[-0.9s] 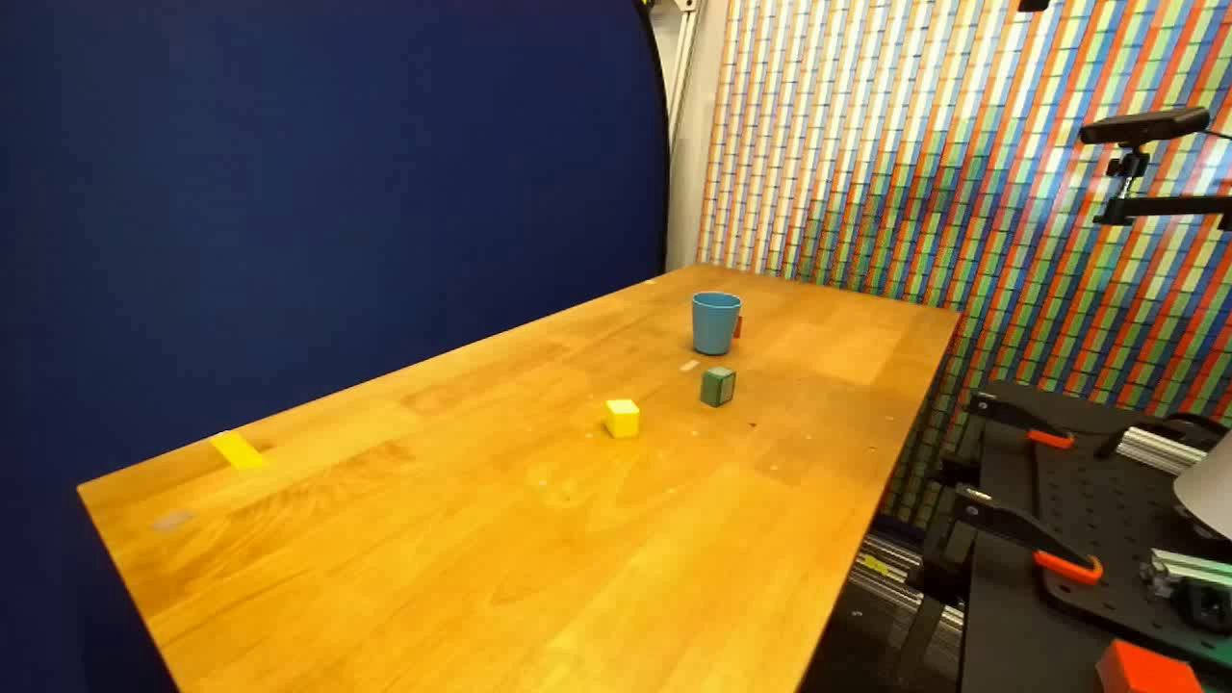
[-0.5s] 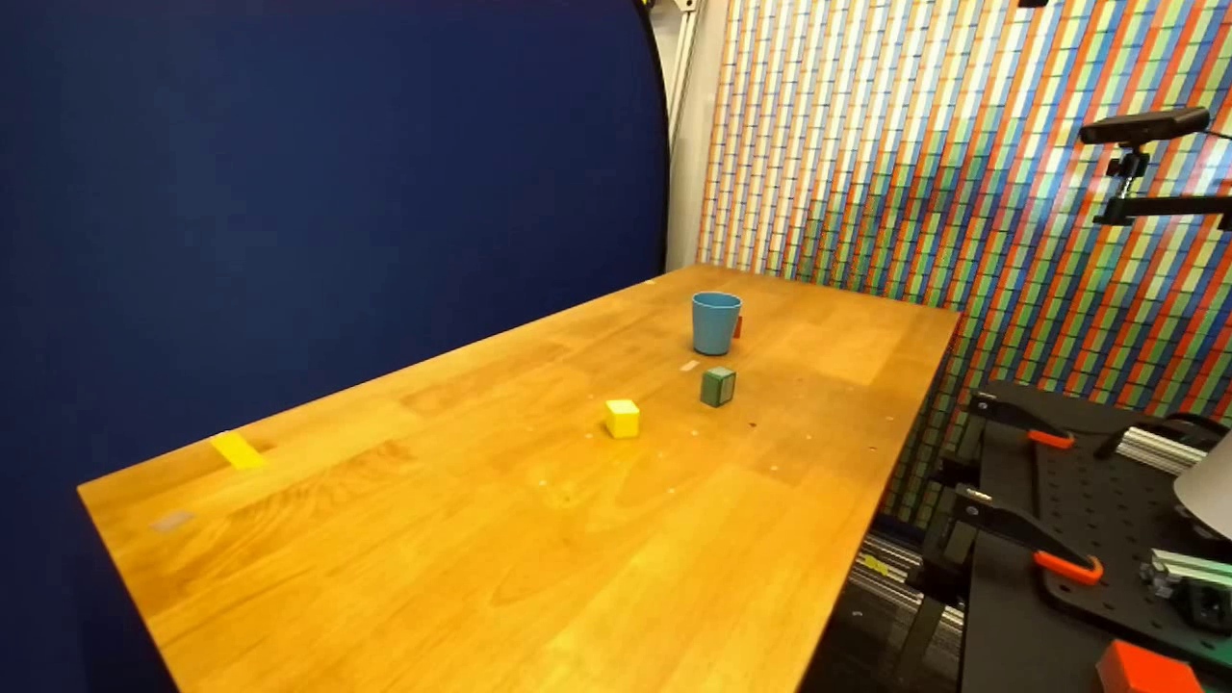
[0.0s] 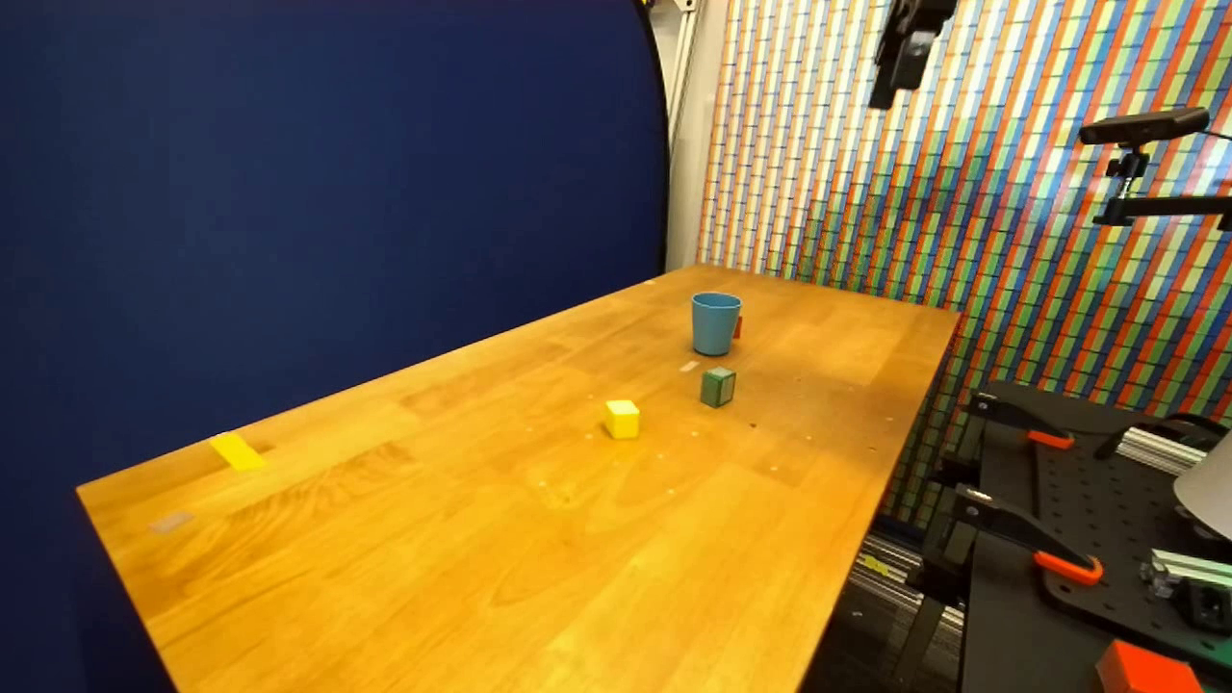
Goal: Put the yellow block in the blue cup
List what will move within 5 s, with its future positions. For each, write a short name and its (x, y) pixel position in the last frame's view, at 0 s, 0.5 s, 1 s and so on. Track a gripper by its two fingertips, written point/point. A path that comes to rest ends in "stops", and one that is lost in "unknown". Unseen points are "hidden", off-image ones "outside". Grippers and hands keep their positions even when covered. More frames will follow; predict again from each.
yellow block: (622, 418) (622, 418) (622, 418) (622, 418) (622, 418) (622, 418) (622, 418) (640, 387) (671, 335) (702, 283) hidden
gripper: (879, 109)/(903, 92) (793, 244)/(815, 232) (685, 318)/(690, 329) (659, 340)/(656, 365) (639, 367)/(638, 396) (636, 398)/(641, 431) (633, 416)/(638, 439) (632, 401)/(634, 413) (679, 294)/(674, 300) (717, 272)/(708, 276) (729, 288)/(718, 292)

